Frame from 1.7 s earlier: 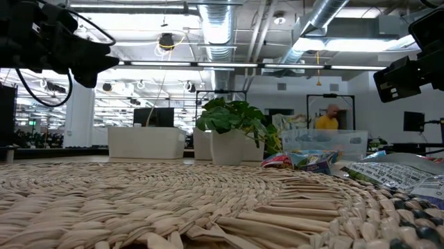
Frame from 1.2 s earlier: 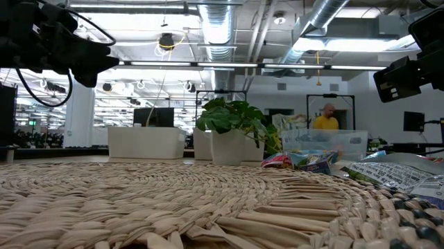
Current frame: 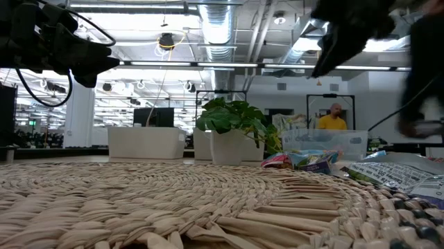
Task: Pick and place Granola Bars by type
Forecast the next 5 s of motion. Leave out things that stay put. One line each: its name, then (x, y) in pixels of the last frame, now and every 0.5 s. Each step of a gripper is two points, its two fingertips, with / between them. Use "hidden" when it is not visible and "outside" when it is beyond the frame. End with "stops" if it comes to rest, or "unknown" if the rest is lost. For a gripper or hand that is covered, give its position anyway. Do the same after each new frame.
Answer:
blue granola bar: (315, 156) (315, 156) (315, 156) (315, 156) (316, 156) (318, 153) (316, 125) (284, 57) (245, 10) (198, 2) (163, 2)
robot's left gripper: (119, 62)/(111, 55) (119, 62)/(111, 55) (119, 62)/(111, 55) (119, 62)/(111, 55) (119, 62)/(111, 55) (119, 63)/(111, 55) (119, 63)/(112, 55) (119, 63)/(112, 55) (118, 43)/(110, 25) (122, 48)/(117, 30) (147, 29)/(145, 11)
robot's right gripper: (319, 77)/(313, 79) (307, 123)/(301, 117) (303, 151)/(296, 143) (301, 159)/(294, 152) (304, 165)/(298, 158) (300, 161)/(299, 160) (292, 120)/(292, 120) (263, 43)/(263, 45) (236, 3)/(236, 5) outside/(192, 0) outside

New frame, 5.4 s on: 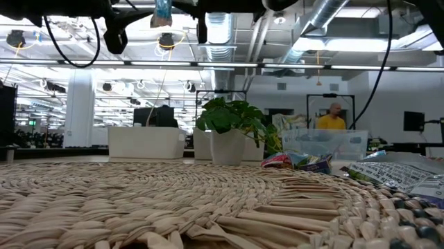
blue granola bar: (162, 6) (162, 5) (163, 13) (164, 22) (153, 63) (132, 87) (137, 111) (146, 112) hidden hidden hidden
robot's left gripper: (155, 10)/outside (166, 14)/outside (168, 14)/(167, 4) (168, 24)/(168, 21) (159, 64)/(159, 63) (135, 89)/(136, 89) (138, 114)/(139, 114) (143, 107)/(147, 107) (152, 104)/(158, 100) (149, 60)/(153, 54) (134, 62)/(135, 54)
robot's right gripper: outside outside outside outside/(164, 7) (193, 24)/(200, 37) (200, 34)/(207, 44) (200, 34)/(207, 44) (200, 34)/(207, 44) (200, 34)/(206, 43) (206, 36)/(210, 45) (217, 41)/(219, 50)

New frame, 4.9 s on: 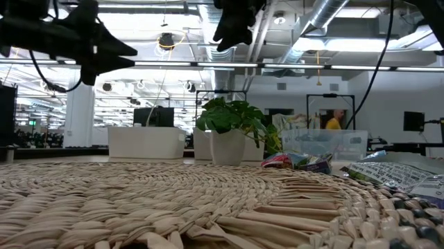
red and orange granola bar: hidden hidden hidden hidden hidden hidden hidden hidden hidden (345, 122) (331, 112)
robot's left gripper: (136, 62)/(138, 54) (130, 65)/(130, 57) (120, 71)/(114, 63) (114, 63)/(107, 50) stops
robot's right gripper: (216, 41)/(219, 50) (223, 39)/(225, 48) (237, 29)/(240, 37) (282, 36)/(282, 43) (377, 83)/(380, 87) (409, 111)/(424, 107) (409, 143)/(436, 141) (405, 161)/(430, 161) (411, 169)/(426, 169) (371, 149)/(372, 149) (302, 96)/(303, 96)

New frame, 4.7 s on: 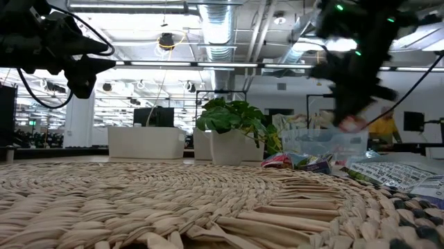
red and orange granola bar: (345, 122) (322, 105) (317, 112) (324, 146) (325, 153) stops
red and orange granola bar: hidden hidden hidden hidden hidden hidden hidden hidden hidden (328, 103) (298, 98)
robot's right gripper: (337, 125)/(339, 125) (300, 94)/(301, 94) (317, 122)/(319, 122) (318, 128)/(323, 127) (310, 87)/(318, 95) (386, 79)/(396, 92) outside outside outside (337, 116)/(339, 118) (285, 96)/(287, 98)

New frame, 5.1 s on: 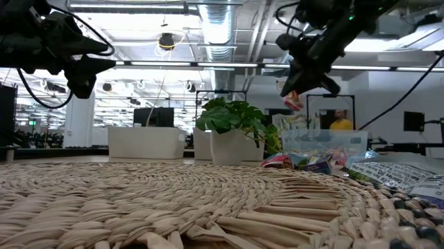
red and orange granola bar: (290, 97) (307, 106) (310, 121) (313, 136) (316, 149) stops
blue and pink granola bar: (354, 161) (354, 161) (354, 161) (354, 161) (354, 161) (354, 161) (354, 161) (354, 160) (343, 142) (295, 102) (294, 110)
robot's right gripper: (284, 97)/(285, 99) (303, 106)/(304, 107) (316, 123)/(320, 123) (300, 116)/(312, 120) (303, 90)/(317, 104) (350, 122)/(372, 127) (356, 162)/(380, 162) (349, 169)/(364, 169) (342, 155)/(345, 156) (285, 99)/(286, 100) (295, 107)/(296, 107)

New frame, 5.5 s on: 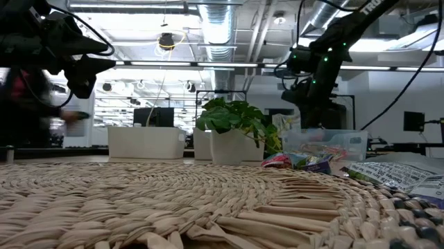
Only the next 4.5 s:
blue and pink granola bar: (309, 138) (305, 150) stops
pink and orange granola bar: (289, 161) (289, 161) (289, 161) (289, 161) (289, 161) (289, 161) (291, 161) (298, 153) (313, 133) (312, 116)
robot's right gripper: (305, 133)/(308, 133) (291, 110)/(300, 114) (293, 75)/(282, 76) (310, 114)/(292, 110) (312, 149)/(294, 145) (296, 151)/(280, 147) (303, 166)/(285, 161) (303, 165)/(298, 164) (315, 133)/(313, 133) (311, 122)/(311, 122)

